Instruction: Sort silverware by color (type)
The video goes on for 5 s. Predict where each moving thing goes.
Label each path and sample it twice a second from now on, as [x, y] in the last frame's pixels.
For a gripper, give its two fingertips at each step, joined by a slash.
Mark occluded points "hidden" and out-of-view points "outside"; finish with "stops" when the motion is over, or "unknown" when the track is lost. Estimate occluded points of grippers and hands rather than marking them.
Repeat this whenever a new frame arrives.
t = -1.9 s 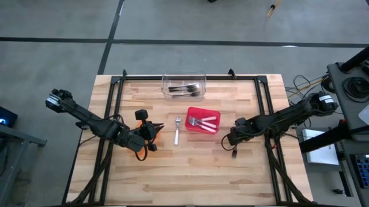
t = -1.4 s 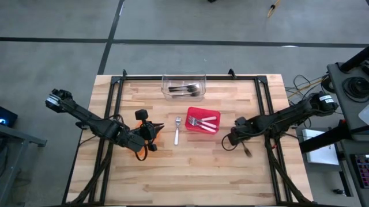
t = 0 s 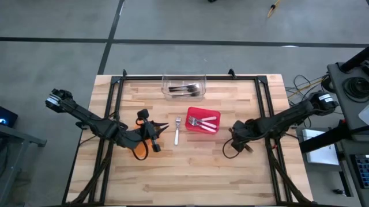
black fork: [242, 143] [242, 142] [240, 135] [238, 123] [230, 114] [222, 109] [216, 103] [203, 97] [190, 96] [188, 98] [186, 100]
robot's left gripper: [168, 123]/[169, 124] [169, 123]/[170, 124] [169, 123]/[170, 124] [170, 123]/[170, 124] [176, 122]/[176, 123] [187, 113]/[187, 113] [186, 93]/[186, 93] [184, 89]/[184, 89] [182, 91]/[182, 91] [176, 94]/[178, 97] [178, 97]/[182, 103]
robot's right gripper: [239, 139]/[241, 136] [240, 140]/[242, 137] [239, 138]/[240, 138] [239, 125]/[239, 124] [227, 112]/[227, 112] [221, 108]/[221, 107] [214, 101]/[215, 100] [201, 96]/[201, 96] [189, 95]/[189, 95] [188, 97]/[188, 97] [193, 100]/[193, 99]

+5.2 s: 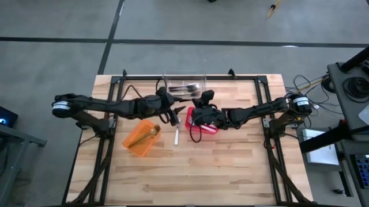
black fork: [185, 101] [185, 101] [186, 101] [187, 98] [189, 94] [189, 96] [193, 105] [202, 112] [204, 113] stops
robot's left gripper: [182, 99]/[185, 105] [185, 99]/[188, 105] [186, 101]/[186, 102] [186, 102]/[186, 102] [183, 97]/[183, 97] [178, 97]/[178, 97] [177, 106]/[177, 106] [189, 112]/[189, 112] [190, 113]/[190, 113] [190, 112]/[190, 112] [192, 103]/[192, 112]
robot's right gripper: [193, 99]/[193, 99] [193, 100]/[193, 99] [193, 100]/[193, 100] [192, 101]/[193, 98] [195, 100]/[197, 96] [206, 113]/[207, 110] [208, 116]/[209, 112] [208, 118]/[209, 109] [209, 115]/[210, 109] [209, 112]/[209, 111] [211, 109]/[211, 109]

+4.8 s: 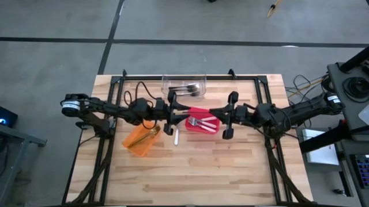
black fork: [203, 112] [207, 108] [211, 104] [212, 102] [212, 102] [212, 102] [212, 102] [209, 100] [197, 93] [183, 85] [182, 82]
robot's left gripper: [191, 108]/[190, 114] [192, 100]/[194, 110] [210, 98]/[214, 107] [213, 97]/[217, 104] [215, 96]/[218, 102] [216, 97]/[218, 101] [217, 100]/[217, 101] [214, 100]/[214, 100] [199, 92]/[199, 92] [185, 81]/[185, 81] [186, 79]/[186, 79]
robot's right gripper: [209, 111]/[209, 110] [217, 102]/[217, 102] [217, 102]/[217, 102] [217, 101]/[217, 101] [218, 100]/[218, 100] [217, 100]/[218, 100] [217, 100]/[218, 100] [218, 100]/[222, 96] [221, 100]/[226, 96] [223, 102]/[227, 96] [224, 105]/[227, 100]

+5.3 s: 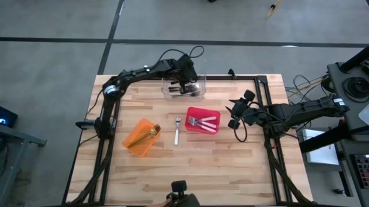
black fork: [184, 82] [186, 81] [183, 82] [181, 83] [182, 84] [182, 87] [183, 90] stops
robot's left gripper: [188, 80]/[188, 80] [189, 79]/[189, 79] [187, 80]/[187, 80] [183, 83]/[183, 83] [184, 84]/[184, 84] [186, 87]/[186, 87] [185, 89]/[185, 89] [185, 89]/[185, 90] [184, 89]/[184, 90] [183, 90]/[183, 91] [182, 99]/[182, 100]

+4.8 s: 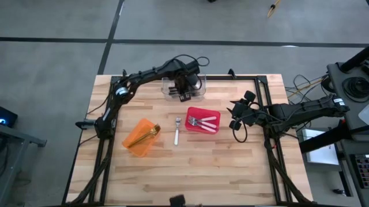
robot's left gripper: [184, 92]/[184, 92] [182, 114]/[182, 115] [180, 127]/[181, 128] [182, 131]/[183, 131] [181, 130]/[184, 133] [178, 131]/[183, 135] [175, 129]/[179, 133] [175, 130]/[179, 134] stops

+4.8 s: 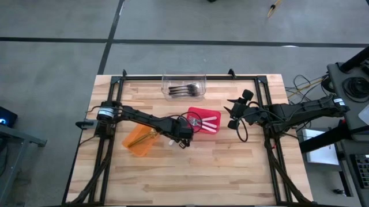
robot's left gripper: [176, 132]/[179, 135] [178, 128]/[180, 132] [177, 138]/[179, 142] [183, 138]/[185, 143] [180, 130]/[182, 134] [178, 129]/[182, 135] [174, 127]/[178, 133] [175, 129]/[178, 135] [176, 131]/[179, 137] [176, 131]/[178, 137] [179, 132]/[183, 138]
robot's right gripper: [224, 107]/[227, 101] [222, 113]/[224, 108] stops

